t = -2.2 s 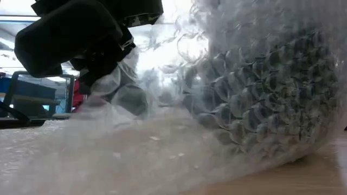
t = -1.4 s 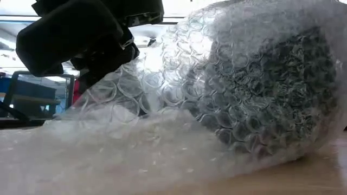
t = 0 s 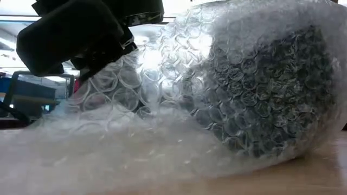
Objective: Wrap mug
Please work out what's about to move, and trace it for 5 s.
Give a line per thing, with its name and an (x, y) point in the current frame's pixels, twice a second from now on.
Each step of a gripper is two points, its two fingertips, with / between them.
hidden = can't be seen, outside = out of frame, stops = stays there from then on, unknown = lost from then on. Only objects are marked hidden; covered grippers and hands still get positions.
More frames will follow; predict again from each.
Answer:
black mug: (264, 87) (264, 87) (264, 87) (263, 82) (255, 55) (239, 52) (237, 44) (232, 44) (225, 51) (225, 61) (225, 70)
clear bubble wrap sheet: (191, 106) (191, 106) (191, 105) (190, 92) (171, 72) (165, 75) (160, 68) (162, 72) (172, 82) (173, 85) (175, 89)
left gripper: (142, 135)/(147, 134) (142, 135)/(147, 134) (143, 135)/(149, 134) (142, 141)/(147, 140) (141, 142)/(147, 142) (121, 139)/(127, 139) (110, 135)/(116, 134) (95, 132)/(101, 131) (88, 133)/(94, 132) stops
right gripper: (247, 35)/(258, 35) (247, 35)/(258, 35) (247, 35)/(258, 35) (247, 33)/(258, 33) (249, 11)/(260, 12) (243, 11)/(254, 13) (241, 5)/(252, 7) (237, 6)/(248, 8) (230, 14)/(241, 16) (230, 22)/(241, 25) (230, 31)/(241, 33)

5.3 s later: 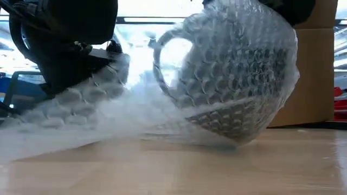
black mug: (226, 76) (205, 93) (197, 94) stops
clear bubble wrap sheet: (176, 91) (158, 114) (165, 107) (164, 103) stops
left gripper: (89, 133)/(96, 132) (87, 133)/(94, 132) (84, 126)/(90, 124) (90, 101)/(105, 95) outside outside outside outside outside outside outside
right gripper: (230, 36)/(241, 38) (210, 52)/(220, 54) (201, 52)/(210, 53) (188, 39)/(205, 42) outside outside outside outside outside outside outside

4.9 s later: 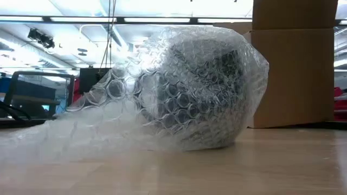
clear bubble wrap sheet: (164, 103) (164, 103) (163, 96) (163, 87) (164, 80) (171, 78) (177, 77) (179, 80) (183, 81) (181, 79) (176, 76)
left gripper: outside outside outside outside (121, 19)/(126, 15) (133, 20)/(137, 16) (143, 22)/(147, 17) (171, 21)/(175, 16) outside outside outside

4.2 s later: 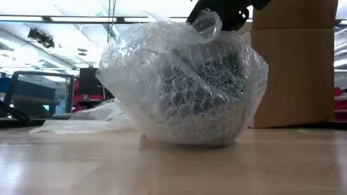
clear bubble wrap sheet: (184, 81) (179, 78) (174, 74) (168, 74) (162, 75) (164, 72) (169, 69) stops

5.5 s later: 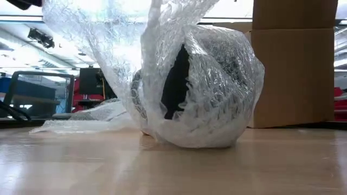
clear bubble wrap sheet: (169, 67) (172, 68) (176, 70) (177, 70) (177, 70) (176, 70) (164, 77) (150, 84) (136, 92) (128, 92) (120, 89)
left gripper: (82, 13)/(92, 5) (97, 8)/(105, 3) outside outside (137, 22)/(143, 20) (139, 23)/(145, 21) outside outside outside outside outside

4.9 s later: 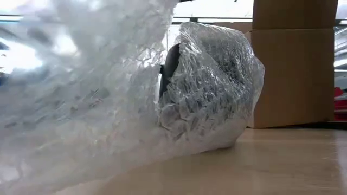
left gripper: outside (70, 19)/(79, 15) (67, 22)/(77, 18) (64, 24)/(74, 20) (65, 27)/(75, 23) (74, 25)/(84, 21) (82, 21)/(91, 17) (84, 17)/(93, 14) (86, 14)/(96, 10) (88, 7)/(95, 5) (83, 3)/(88, 2)
right gripper: outside outside outside outside outside (190, 6)/(194, 13) outside outside outside (175, 12)/(178, 16) (191, 8)/(194, 12)

